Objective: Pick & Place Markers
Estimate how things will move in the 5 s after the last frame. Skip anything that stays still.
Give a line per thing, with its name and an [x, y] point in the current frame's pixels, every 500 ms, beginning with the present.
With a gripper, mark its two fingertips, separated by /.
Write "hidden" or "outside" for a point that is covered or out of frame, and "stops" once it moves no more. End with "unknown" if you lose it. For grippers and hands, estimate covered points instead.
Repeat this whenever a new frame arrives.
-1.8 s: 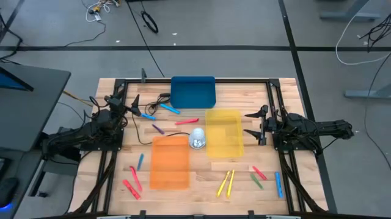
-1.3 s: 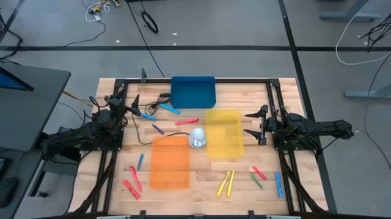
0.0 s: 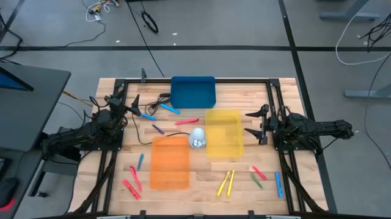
robot's right gripper: [244, 128]/[245, 115] [253, 113]/[254, 101] [256, 93]/[260, 82] [254, 104]/[261, 97] [256, 120]/[266, 115] [257, 131]/[268, 127] [262, 143]/[273, 139] [267, 155]/[279, 149] [271, 162]/[283, 156] [267, 166]/[278, 157] [265, 170]/[275, 161]

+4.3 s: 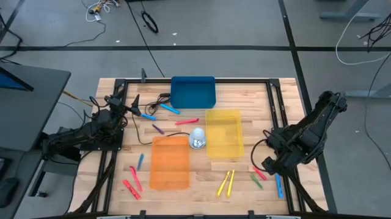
red marker: [260, 173] [260, 173] [260, 173] [260, 173] [260, 173] [260, 173] [260, 172] [259, 170] [259, 169] [259, 162] [259, 154]
robot's right gripper: [269, 165]/[280, 157] [266, 168]/[277, 159] [261, 173]/[271, 165] [259, 173]/[269, 165] [257, 174]/[266, 166] [256, 175]/[265, 167] [258, 174]/[263, 170] [260, 172]/[261, 172] [260, 171]/[260, 171] [263, 160]/[263, 160] [257, 152]/[257, 151]

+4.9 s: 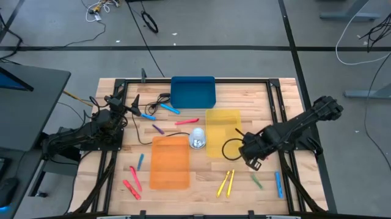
red marker: [260, 156] [257, 149] [248, 137] [239, 126] [231, 118] [228, 119] [228, 121] [228, 124] stops
robot's right gripper: [258, 153]/[259, 153] [255, 148]/[255, 148] [246, 137]/[246, 137] [233, 124]/[233, 124] [230, 117]/[230, 117] [226, 117]/[226, 117] [228, 122]/[228, 122] [228, 125]/[228, 125] [227, 126]/[228, 126] [223, 126]/[229, 126] [221, 126]/[229, 125]

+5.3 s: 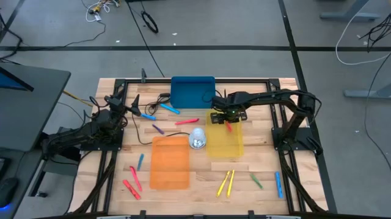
robot's right gripper: [221, 123]/[229, 122] [222, 122]/[229, 120] [231, 121]/[238, 119] [241, 126]/[248, 124] [246, 139]/[253, 135] [253, 157]/[260, 152] [264, 170]/[270, 165] [260, 178]/[267, 173] [257, 179]/[263, 174] [256, 181]/[262, 175] [252, 184]/[258, 179]

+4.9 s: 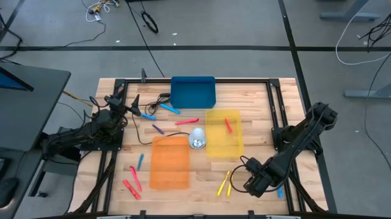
green marker: hidden hidden hidden hidden hidden hidden hidden hidden hidden [249, 162] [237, 147]
robot's right gripper: [253, 183]/[259, 178] [254, 182]/[260, 177] [254, 182]/[259, 177] [256, 180]/[257, 179] [255, 181]/[256, 180] [255, 186]/[255, 185] [261, 177]/[262, 177] [265, 171]/[266, 170] [260, 166]/[260, 166] [245, 158]/[246, 157] [235, 144]/[236, 144]

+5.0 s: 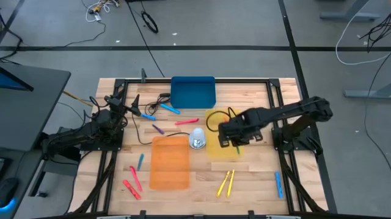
green marker: [237, 147] [229, 127] [227, 121] [225, 122] [223, 123] [220, 124] [222, 127] stops
robot's right gripper: [235, 144]/[236, 144] [227, 125]/[228, 125] [226, 118]/[227, 118] [226, 121]/[227, 121] [222, 120]/[223, 120] [220, 123]/[220, 123] [222, 126]/[222, 126] [220, 127]/[224, 126] [218, 127]/[225, 126] [215, 121]/[221, 120] [213, 118]/[219, 115]

